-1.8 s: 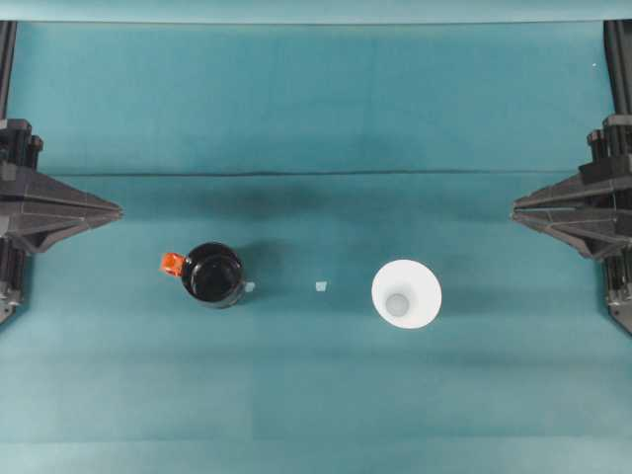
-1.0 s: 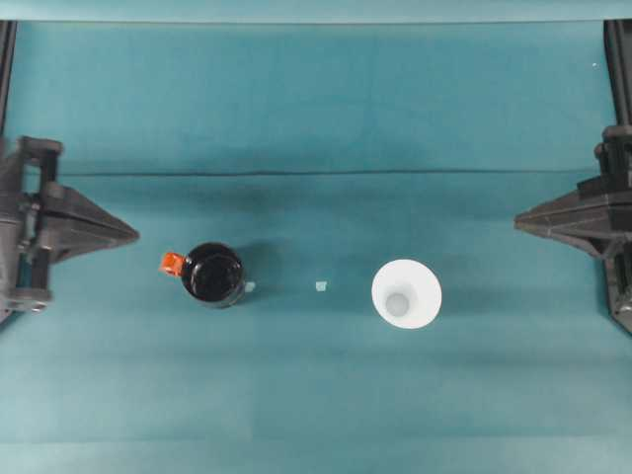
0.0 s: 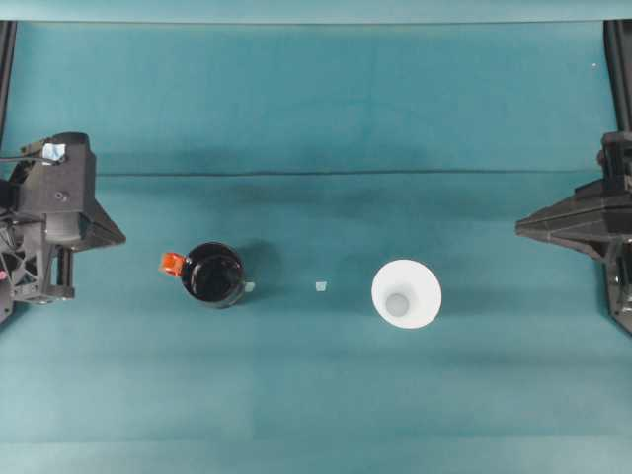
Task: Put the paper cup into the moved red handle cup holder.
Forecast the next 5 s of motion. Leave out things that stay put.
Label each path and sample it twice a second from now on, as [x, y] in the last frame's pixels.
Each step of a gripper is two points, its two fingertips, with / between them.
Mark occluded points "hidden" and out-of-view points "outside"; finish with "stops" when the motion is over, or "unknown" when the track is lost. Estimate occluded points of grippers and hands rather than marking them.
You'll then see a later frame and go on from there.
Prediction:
black cup holder with red handle: [209, 275] [209, 275] [209, 275] [209, 275] [209, 275] [209, 275] [209, 275] [211, 272] [220, 262] [227, 244] [290, 243]
robot's left gripper: [133, 240]/[133, 242] [146, 212]/[142, 267] [170, 212]/[163, 277] [186, 226]/[178, 287] [192, 235]/[184, 294] [190, 238]/[183, 296] [193, 240]/[186, 294] [194, 258]/[191, 276] [201, 253]/[198, 271] [194, 229]/[191, 250] [273, 230]/[270, 250]

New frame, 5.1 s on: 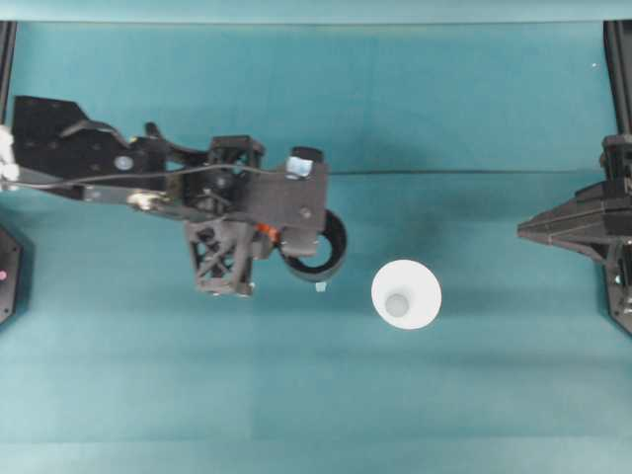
black cup holder with red handle: [307, 244] [311, 257] [314, 270] [316, 276] stops
robot's left gripper: [283, 231]/[281, 251] [293, 247]/[291, 266] [296, 264]/[293, 282] [296, 265]/[294, 283] [300, 246]/[292, 302] [286, 237]/[277, 292] [224, 226]/[214, 285] [217, 225]/[207, 285] [205, 226]/[195, 285] stops
robot's right gripper: [523, 229]/[523, 229] [524, 229]/[524, 229] [524, 229]/[524, 229] [524, 229]/[524, 229] [524, 229]/[524, 229] [524, 231]/[524, 231] [525, 233]/[525, 233] [517, 221]/[517, 215] [480, 261]/[491, 195] [432, 258]/[451, 196] [413, 275]/[432, 217]

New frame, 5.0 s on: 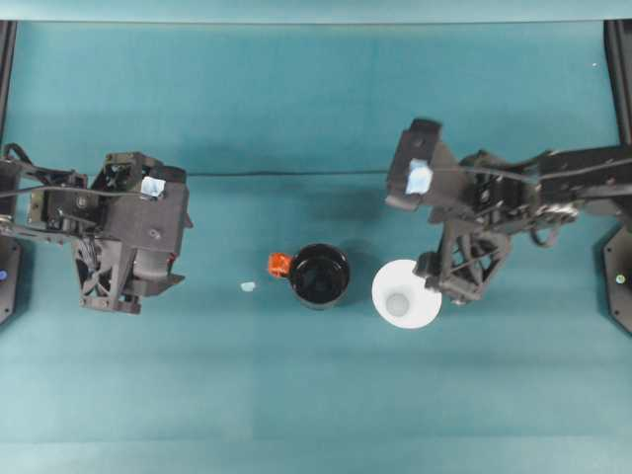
white paper cup: [406, 293] [406, 293] [406, 286] [405, 278] [396, 269] [351, 259] [324, 259] [323, 268] stops
robot's right gripper: [414, 275]/[432, 217] [408, 293]/[425, 236] [410, 279]/[419, 251] [412, 270]/[412, 270] [405, 228]/[405, 228] [353, 204]/[353, 203] [325, 225]/[325, 225] [328, 236]/[328, 236] [323, 239]/[323, 239] [321, 253]/[328, 235] [316, 277]/[333, 224]

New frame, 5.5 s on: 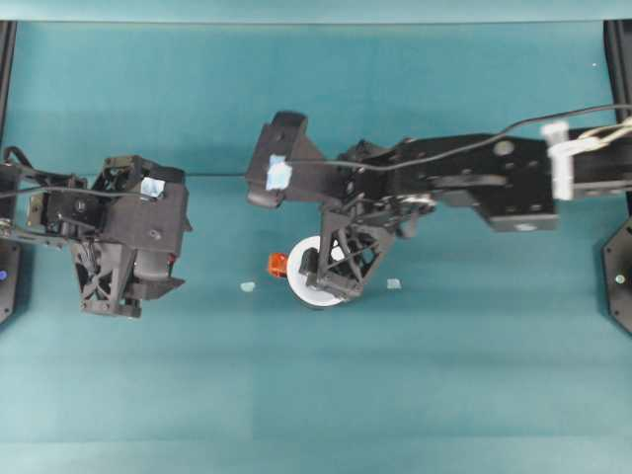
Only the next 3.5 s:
robot's right gripper: [311, 265]/[329, 209] [309, 252]/[325, 192] [332, 248]/[343, 184] [342, 249]/[351, 182] stops

